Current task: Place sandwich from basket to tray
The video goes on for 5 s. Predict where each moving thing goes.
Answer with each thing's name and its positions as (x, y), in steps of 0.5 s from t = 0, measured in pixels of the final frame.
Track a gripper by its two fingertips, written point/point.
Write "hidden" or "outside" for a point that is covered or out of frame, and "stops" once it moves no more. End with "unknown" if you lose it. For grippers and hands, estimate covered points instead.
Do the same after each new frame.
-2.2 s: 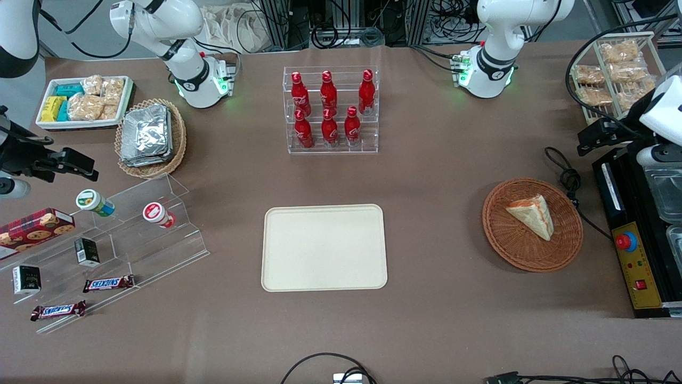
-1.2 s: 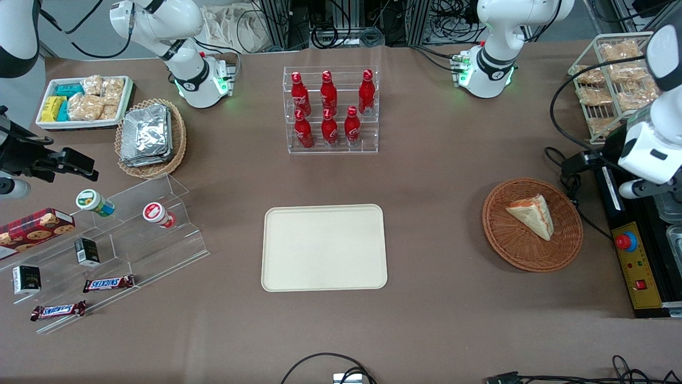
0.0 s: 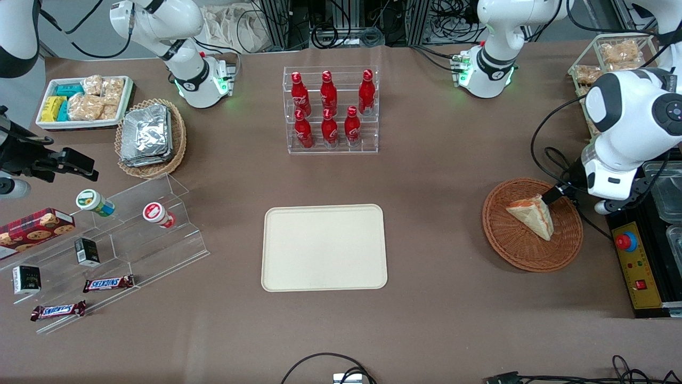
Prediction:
triangular sandwich: (532, 215) (532, 215) (532, 215) (532, 215) (532, 215) (533, 218) (536, 218) (533, 215) (512, 216) (479, 218) (449, 225)
gripper: (546, 201)/(571, 184) (537, 208)/(559, 190) (530, 213)/(550, 195) (526, 216)/(545, 198) (525, 217)/(542, 200) (528, 214)/(536, 206) (532, 214)/(539, 208) (532, 206)/(541, 201) (510, 202)/(518, 201) (477, 202)/(486, 201) (441, 209)/(452, 208)

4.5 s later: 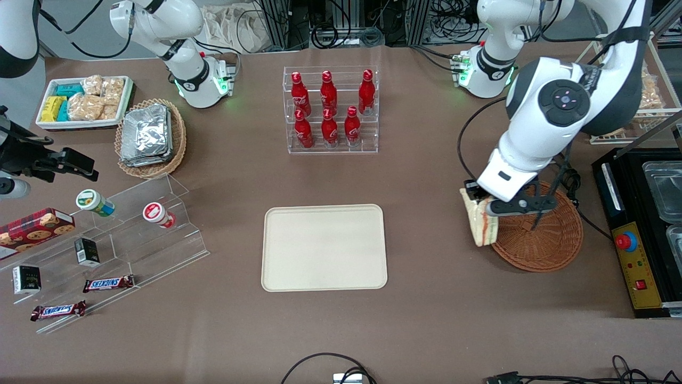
triangular sandwich: (480, 218) (450, 225) (420, 233) (393, 240) (370, 247) (360, 242) stops
gripper: (477, 202)/(487, 201) (442, 209)/(453, 208) (413, 216)/(424, 216) (382, 221)/(393, 222) (366, 232)/(377, 233) (359, 228)/(369, 229) (355, 229)/(367, 231) (347, 229)/(373, 231) (347, 239)/(377, 236) (397, 254)/(430, 242) (466, 253)/(499, 234)

